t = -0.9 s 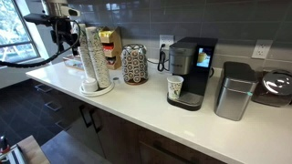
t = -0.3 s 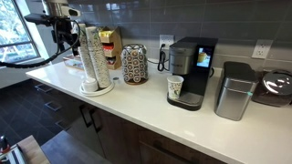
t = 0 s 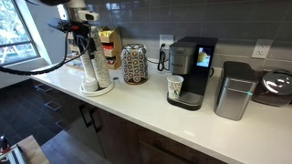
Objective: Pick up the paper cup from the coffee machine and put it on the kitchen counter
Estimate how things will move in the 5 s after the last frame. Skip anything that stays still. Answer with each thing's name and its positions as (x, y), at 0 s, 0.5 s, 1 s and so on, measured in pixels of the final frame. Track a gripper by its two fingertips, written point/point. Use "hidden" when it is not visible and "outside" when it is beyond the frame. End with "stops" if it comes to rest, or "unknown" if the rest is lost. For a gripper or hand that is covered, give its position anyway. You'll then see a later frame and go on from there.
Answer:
gripper: (93, 59)/(84, 55) (125, 71)/(119, 63) (130, 76)/(126, 67) (145, 89)/(145, 78) (155, 93)/(156, 80) (159, 92)/(162, 79) (162, 92)/(167, 78) (162, 92)/(167, 78) (161, 93)/(167, 79) (160, 93)/(167, 80) (166, 93)/(171, 83)

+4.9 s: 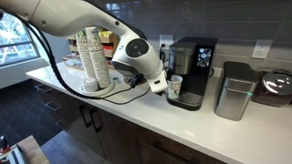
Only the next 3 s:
patterned paper cup: (174, 86) (176, 85) (174, 82) (160, 89) (149, 95) stops
gripper: (164, 93)/(170, 82) (171, 88)/(173, 85) (170, 85)/(170, 85) (156, 90)/(156, 90) (149, 95)/(148, 93) (150, 91)/(148, 82) (149, 83)/(142, 72)

